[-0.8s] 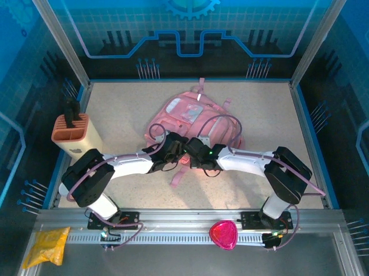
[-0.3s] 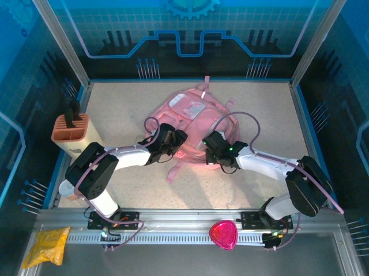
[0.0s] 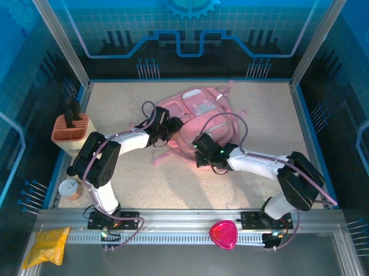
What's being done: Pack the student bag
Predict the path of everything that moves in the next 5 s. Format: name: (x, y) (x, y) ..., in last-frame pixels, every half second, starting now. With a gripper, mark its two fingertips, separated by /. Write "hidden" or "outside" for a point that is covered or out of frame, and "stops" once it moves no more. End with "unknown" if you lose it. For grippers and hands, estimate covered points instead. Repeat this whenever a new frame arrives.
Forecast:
pink backpack: (198, 125) (197, 132) (197, 132) (197, 132) (193, 131) (192, 130) (193, 130) stops
robot's left gripper: (173, 132)/(180, 125) (161, 141)/(170, 131) (178, 153)/(182, 147) (181, 149)/(182, 147) (178, 144)/(178, 144) (165, 132)/(165, 132) (162, 134)/(170, 126) (175, 150)/(179, 144) (176, 142)/(176, 142) (151, 143)/(166, 130) (107, 137)/(127, 131)
robot's right gripper: (202, 157)/(202, 157) (190, 160)/(190, 160) (191, 160)/(191, 160) (191, 161)/(191, 161) (200, 156)/(200, 156) (212, 149)/(212, 149) (198, 158)/(198, 158) (198, 159)/(198, 159) (211, 148)/(211, 148) (220, 135)/(239, 136) (252, 126)/(272, 130)

